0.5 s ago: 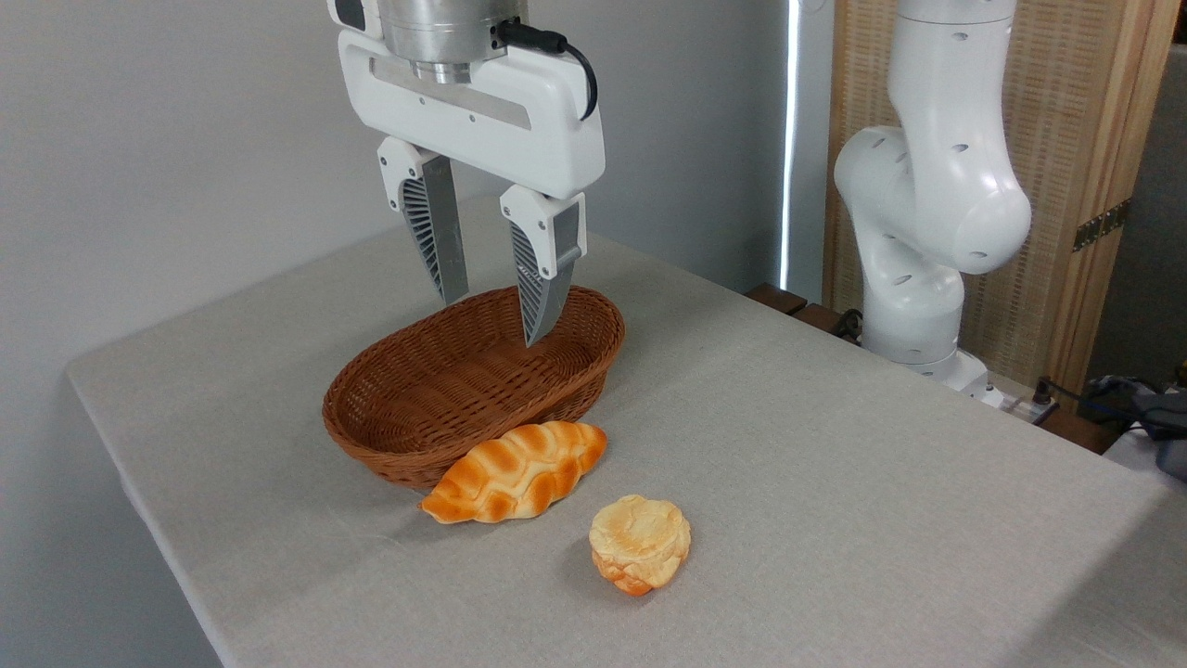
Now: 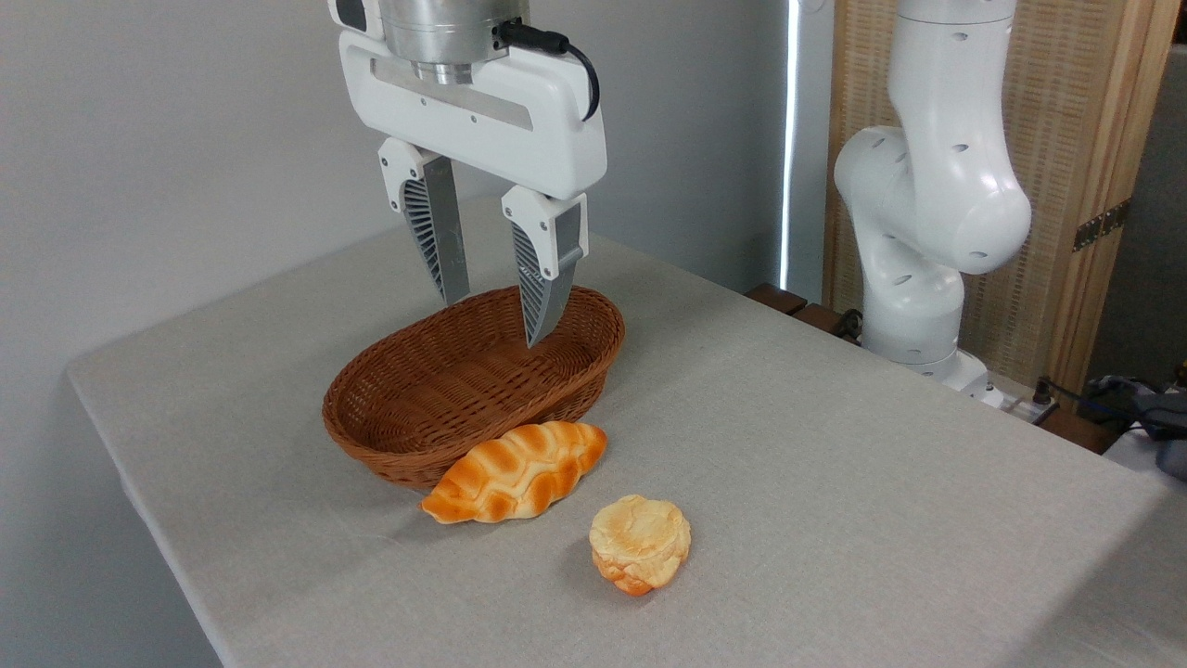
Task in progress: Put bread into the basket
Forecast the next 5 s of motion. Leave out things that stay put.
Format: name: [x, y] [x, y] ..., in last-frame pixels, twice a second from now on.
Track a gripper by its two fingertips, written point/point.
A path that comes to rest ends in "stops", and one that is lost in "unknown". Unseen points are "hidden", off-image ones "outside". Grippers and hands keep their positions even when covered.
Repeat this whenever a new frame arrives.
robot gripper: [452, 304]/[530, 347] [457, 309]/[538, 352] [461, 314]/[546, 357] [462, 315]/[547, 358] [463, 315]/[546, 358] [520, 364]/[597, 409] [559, 448]/[634, 501] [567, 504]/[641, 556] [584, 533]/[659, 583] [607, 544]/[674, 591] [610, 546]/[670, 588]

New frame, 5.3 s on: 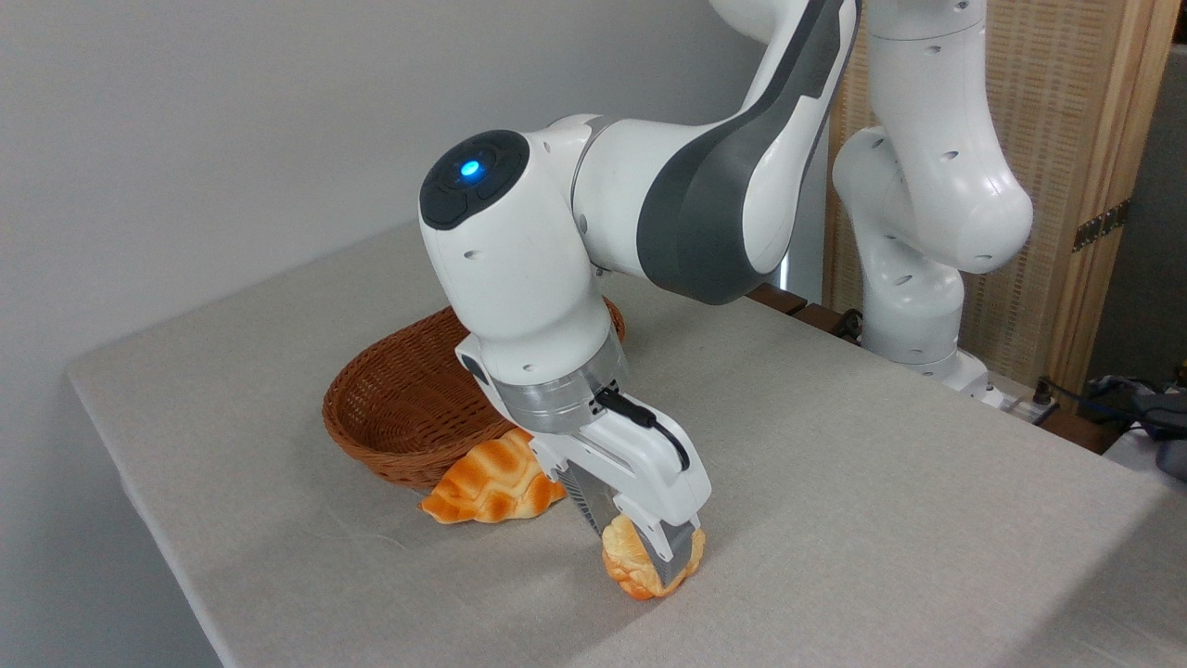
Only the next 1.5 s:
round bread bun: [653, 551] [521, 447] [449, 399] [458, 390]
robot gripper: [612, 547]/[668, 586] [484, 429]/[530, 473] [388, 295]/[434, 338] [402, 326]/[457, 363]

